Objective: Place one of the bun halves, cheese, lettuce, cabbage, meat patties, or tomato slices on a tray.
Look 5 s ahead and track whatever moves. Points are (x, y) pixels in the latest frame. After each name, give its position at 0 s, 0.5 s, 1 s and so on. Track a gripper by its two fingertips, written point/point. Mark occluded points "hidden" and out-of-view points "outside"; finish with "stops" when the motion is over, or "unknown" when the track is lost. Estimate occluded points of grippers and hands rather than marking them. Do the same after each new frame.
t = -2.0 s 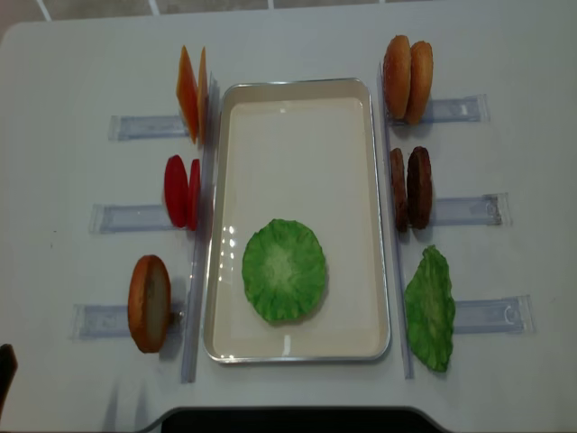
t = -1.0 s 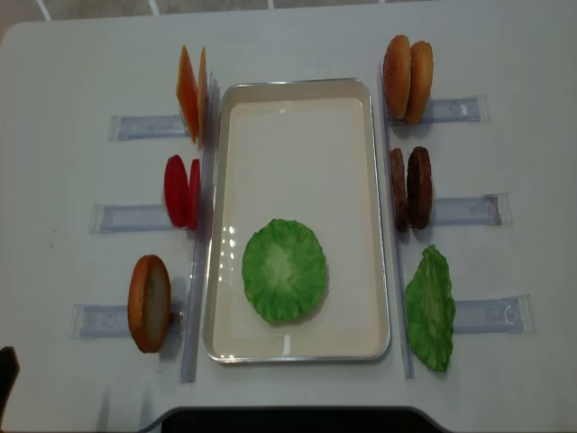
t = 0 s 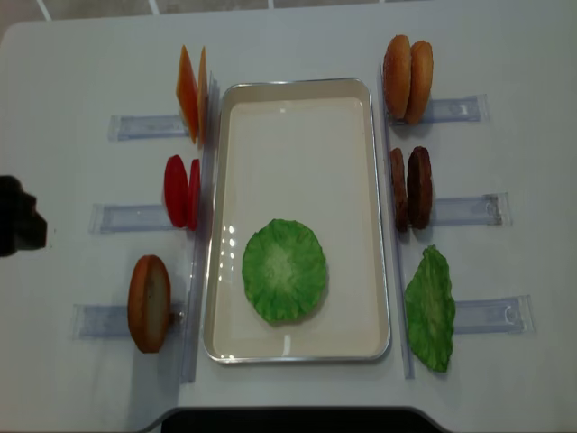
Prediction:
black robot gripper: (0, 254)/(44, 246) (4, 170)/(51, 169) (25, 114)/(75, 113) (66, 110)/(113, 112) (135, 133)/(181, 135) (161, 158)/(207, 161) (163, 180)/(208, 184) (175, 186)/(218, 190) (179, 191)/(221, 196) (176, 194)/(213, 200) (179, 193)/(202, 199)

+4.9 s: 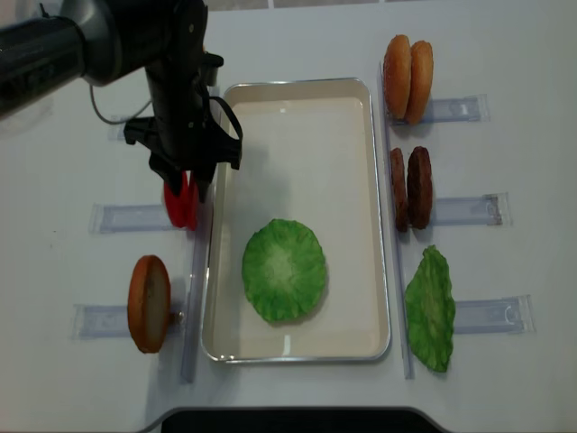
red tomato slice: (193, 194) (197, 183) (201, 172) (207, 163) (223, 163) (251, 206) (274, 237) (283, 251) (287, 258) (288, 259) (288, 262)
black robot gripper: (178, 196)/(202, 202) (184, 186)/(202, 191) (191, 176)/(203, 180) (198, 169)/(206, 170) (212, 168)/(220, 170) (239, 212)/(247, 212) (260, 244)/(267, 243) (269, 260)/(276, 258) (273, 267)/(280, 265) stops

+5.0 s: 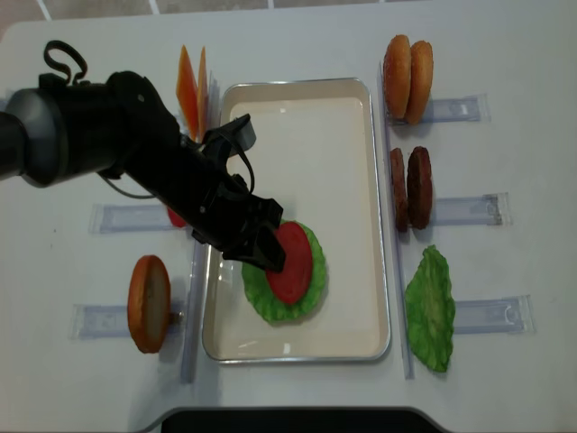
red tomato slice: (288, 262) (288, 261) (289, 262) (290, 265) (285, 270) (284, 275) stops
black robot gripper: (274, 271)/(282, 269) (273, 268)/(281, 266) (275, 270)/(284, 269) (271, 274)/(287, 272) (250, 276)/(288, 272) (222, 264)/(261, 264) (178, 248)/(220, 256) (133, 223)/(178, 230) (69, 205)/(115, 204) (27, 202)/(76, 200) (3, 273)/(42, 258)

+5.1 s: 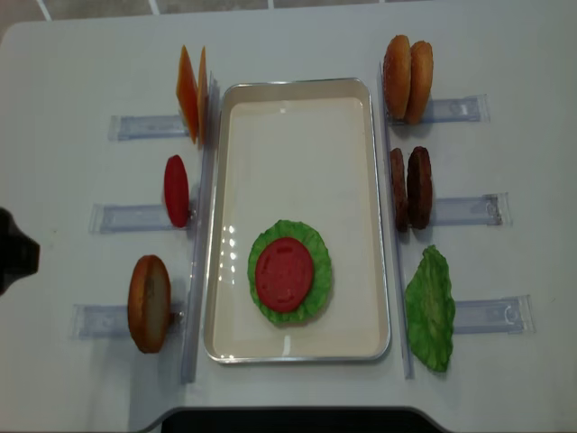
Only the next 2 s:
black robot gripper: (0, 290)/(36, 272) (0, 362)/(13, 356) outside outside (0, 353)/(21, 348)

